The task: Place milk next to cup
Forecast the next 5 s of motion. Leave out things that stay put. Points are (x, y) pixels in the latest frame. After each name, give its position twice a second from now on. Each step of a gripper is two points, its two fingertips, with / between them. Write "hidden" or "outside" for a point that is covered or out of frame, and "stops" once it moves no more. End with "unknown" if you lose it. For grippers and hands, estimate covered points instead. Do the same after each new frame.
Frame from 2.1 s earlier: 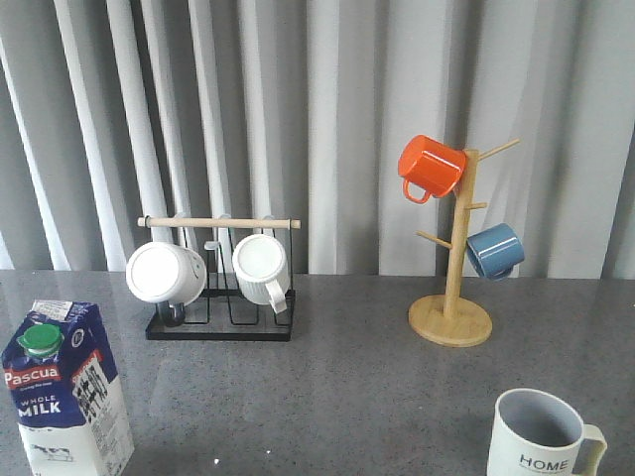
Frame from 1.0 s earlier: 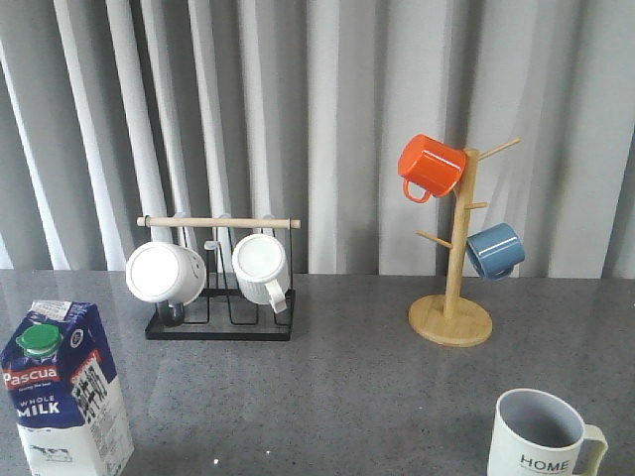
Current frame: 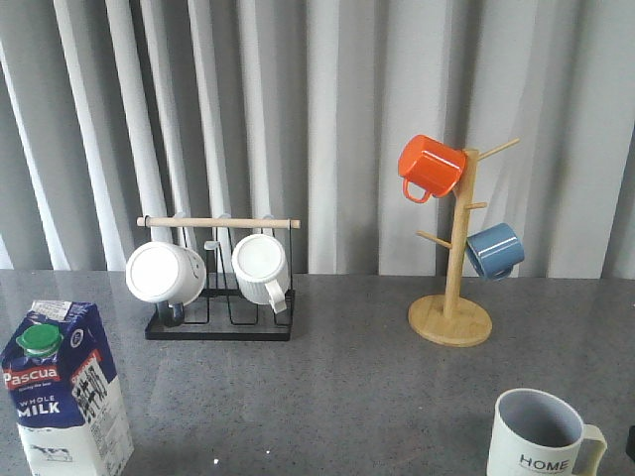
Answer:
white HOME mug: (542, 441) (542, 441) (542, 441) (542, 441) (542, 441) (542, 441) (542, 441) (542, 441) (538, 438) (547, 438) (467, 394)
robot's right gripper: outside outside outside outside outside outside outside outside (602, 464)/outside (613, 457)/(616, 457) (535, 399)/(537, 399)

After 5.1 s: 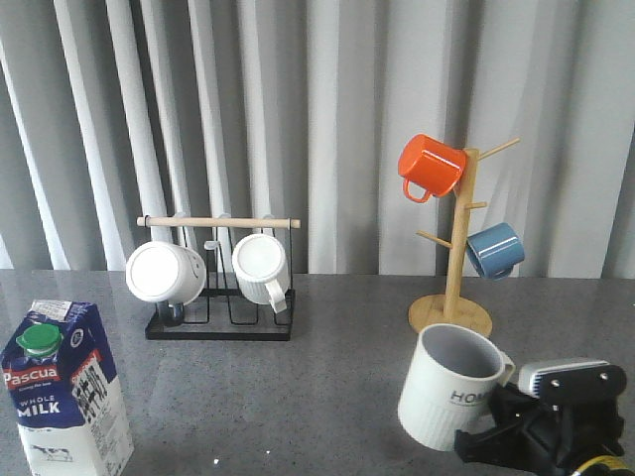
white HOME mug: (453, 387) (365, 420) (359, 426) stops
robot's left gripper: outside outside outside outside outside outside outside outside outside outside outside/(7, 318)
robot's right gripper: (514, 391)/(516, 391) (427, 426)/(430, 425) (420, 438)/(423, 438) (413, 442)/(429, 440) (431, 454)/(453, 448) (512, 417)/(535, 408) outside outside stops

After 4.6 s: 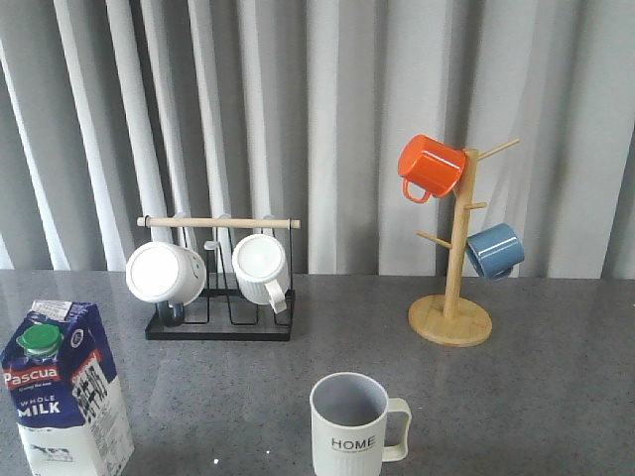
blue and white milk carton: (68, 393) (68, 393) (68, 393) (70, 393) (77, 390) (83, 380) (78, 355) (146, 334) (211, 351) (254, 378) (267, 395)
robot's left gripper: outside outside/(33, 324) (28, 341)/(94, 340) (51, 359)/(104, 357) (65, 359)/(97, 356) (64, 345)/(94, 341) (44, 335)/(77, 329) (94, 290)/(134, 283) (205, 327)/(243, 323) (234, 343)/(271, 338) (250, 368)/(287, 365)

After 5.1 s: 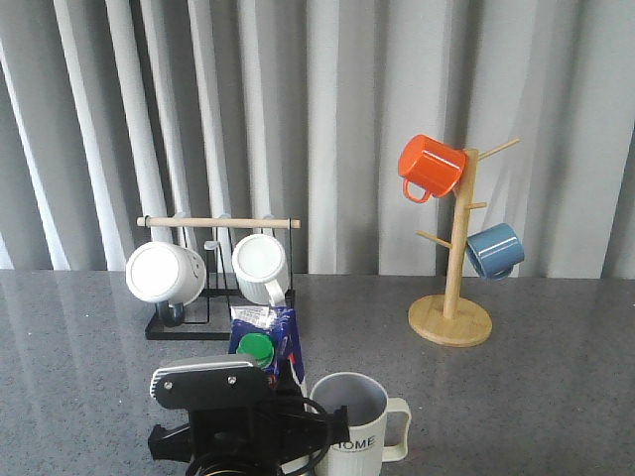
robot's left gripper: (249, 371)/(285, 367) (250, 371)/(286, 368) (250, 372)/(286, 368) (237, 378)/(305, 373) (229, 345)/(305, 343) (197, 223)/(211, 222) (136, 171)/(137, 171) outside (328, 291)/(328, 291) (15, 272)/(15, 272) outside

